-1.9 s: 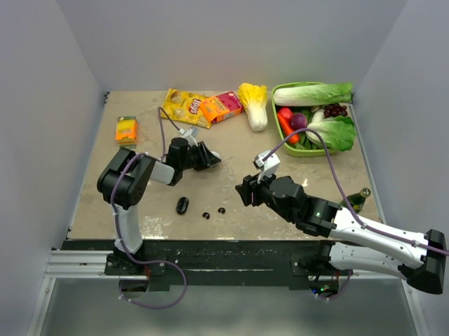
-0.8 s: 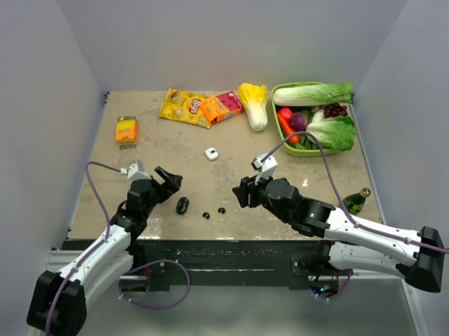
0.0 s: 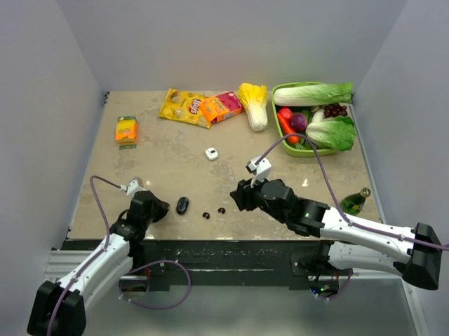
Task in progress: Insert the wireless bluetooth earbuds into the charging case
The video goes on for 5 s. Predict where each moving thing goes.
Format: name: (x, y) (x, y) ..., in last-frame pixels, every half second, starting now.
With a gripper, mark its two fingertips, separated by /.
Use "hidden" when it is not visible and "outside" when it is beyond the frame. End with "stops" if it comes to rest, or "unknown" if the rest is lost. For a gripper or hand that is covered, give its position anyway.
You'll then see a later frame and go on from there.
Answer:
black charging case: (182, 205) (190, 205) (195, 205) (198, 204) (200, 203) (202, 201) (204, 200) (205, 200) hidden hidden hidden
robot's left gripper: (167, 205)/(167, 205) (182, 207)/(182, 207) (190, 205)/(190, 205) (190, 211)/(190, 211) (197, 210)/(197, 210) (199, 207)/(199, 207) (189, 195)/(203, 193) (189, 196)/(210, 200) (192, 191)/(214, 199) (192, 197)/(213, 207) (195, 195)/(214, 206)
robot's right gripper: (231, 193)/(240, 187) (231, 194)/(241, 188) (231, 194)/(241, 188) (231, 194)/(241, 189) (232, 195)/(241, 189) (232, 195)/(242, 189) (236, 193)/(246, 188) (239, 195)/(249, 189) stops

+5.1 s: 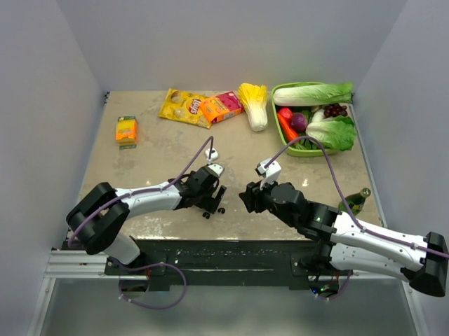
robot's left gripper: (195, 195)/(214, 206) (195, 196)/(214, 207) (196, 196)/(214, 206) (199, 197)/(214, 205) (205, 170)/(222, 178) (206, 179)/(219, 194) (210, 180)/(222, 198) stops
robot's right gripper: (240, 194)/(250, 188) (240, 194)/(250, 188) (240, 193)/(251, 187) (240, 193)/(251, 187) (239, 183)/(252, 177) (220, 182)/(237, 170) (211, 193)/(227, 180) (212, 191)/(228, 179) (216, 188)/(232, 176) (213, 192)/(229, 179) (218, 187)/(234, 176)

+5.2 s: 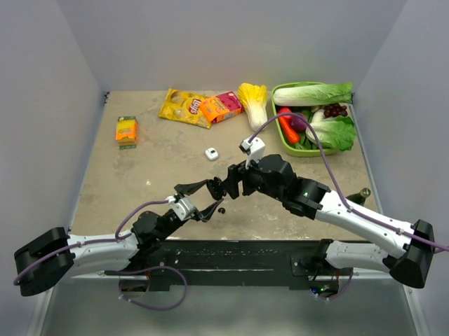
black charging case: (216, 188) (217, 189) (217, 189) (217, 188) (225, 184) (230, 187) (234, 199) (234, 205) stops
robot's left gripper: (210, 181)/(223, 198) (211, 181)/(224, 198) (211, 181)/(224, 198) (211, 180)/(224, 197) (216, 179)/(233, 201) (223, 191)/(233, 216) (231, 202)/(234, 222) (236, 198)/(238, 218) (238, 204)/(239, 215) stops
robot's right gripper: (222, 183)/(238, 173) (221, 184)/(233, 176) (219, 186)/(227, 180) (223, 183)/(223, 183) (231, 175)/(231, 175) (236, 179)/(236, 179) (236, 195)/(236, 195) (236, 198)/(236, 197) (235, 198)/(236, 197) (235, 198)/(235, 197) (230, 203)/(235, 190)

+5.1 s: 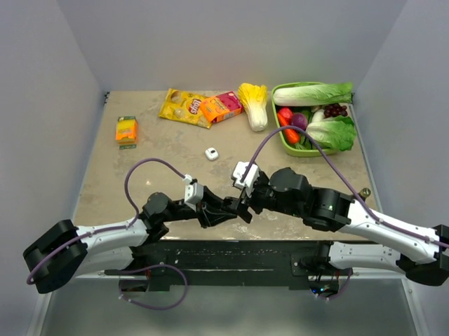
black charging case: (232, 205) (209, 198) (199, 193) (201, 192) stops
robot's left gripper: (236, 207)/(237, 215) (219, 204)/(221, 211) (204, 192)/(207, 199) (207, 193)/(210, 199) stops
robot's right gripper: (227, 205)/(238, 181) (238, 178)/(260, 163) (233, 206)/(234, 206) (229, 214)/(229, 214) (222, 209)/(230, 203) (223, 206)/(231, 201) (221, 207)/(229, 201) (220, 207)/(228, 201) (221, 208)/(229, 202) (221, 210)/(229, 204) (221, 213)/(225, 210)

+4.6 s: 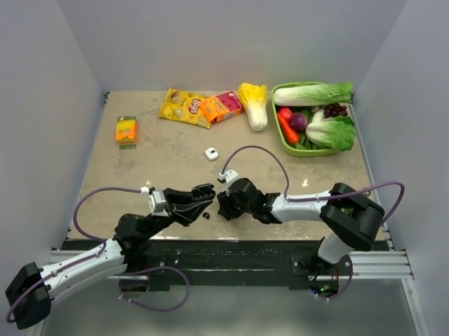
black charging case: (203, 192) (203, 193) (202, 193) (207, 193) (217, 198) (226, 203) (228, 204) (228, 203) (228, 203) (226, 201) (225, 200)
black earbud: (221, 212) (220, 213) (223, 213) (233, 194) (231, 204) hidden hidden hidden hidden hidden hidden
robot's left gripper: (209, 193)/(212, 199) (209, 193)/(212, 200) (208, 193)/(211, 200) (212, 193)/(215, 200) (220, 200)/(222, 206) (230, 205)/(231, 213) (233, 206)/(233, 214) (233, 206)/(234, 214) (233, 205)/(234, 212) (232, 203)/(234, 211) (230, 201)/(231, 209)
robot's right gripper: (220, 211)/(228, 205) (221, 213)/(224, 211) (224, 213)/(226, 211) (238, 188)/(240, 186) (235, 202)/(237, 199) (229, 208)/(231, 205) (226, 207)/(228, 204) (225, 204)/(227, 201) (225, 204)/(227, 200) (224, 208)/(229, 198) (248, 184)/(257, 172)

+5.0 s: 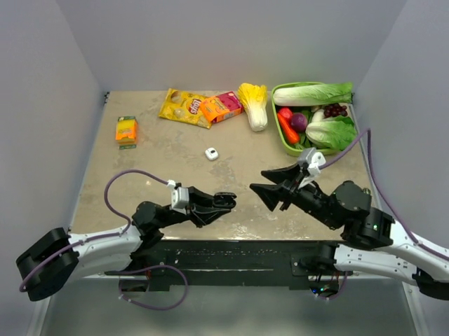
black charging case: (224, 200) (215, 202) (208, 202) (204, 202) (203, 202) (203, 202) (203, 202) (203, 202) (204, 202) (206, 201) (213, 201)
black earbud: hidden hidden hidden (206, 215) (206, 215) (206, 215) hidden hidden hidden (217, 211) (229, 202)
robot's left gripper: (229, 201)/(230, 209) (216, 202)/(218, 210) (213, 202)/(215, 210) (210, 201)/(212, 210) (210, 201)/(212, 209) (209, 201)/(212, 209) (210, 201)/(212, 209) (210, 201)/(212, 209) (210, 201)/(212, 209) (210, 200)/(212, 208) (217, 200)/(220, 207)
robot's right gripper: (248, 184)/(258, 172) (226, 218)/(233, 210) (212, 208)/(220, 201) (208, 209)/(215, 203) (207, 212)/(213, 205) (204, 212)/(210, 205) (203, 215)/(209, 208) (203, 217)/(206, 213) (206, 217)/(206, 217) (221, 200)/(221, 200) (247, 178)/(247, 178)

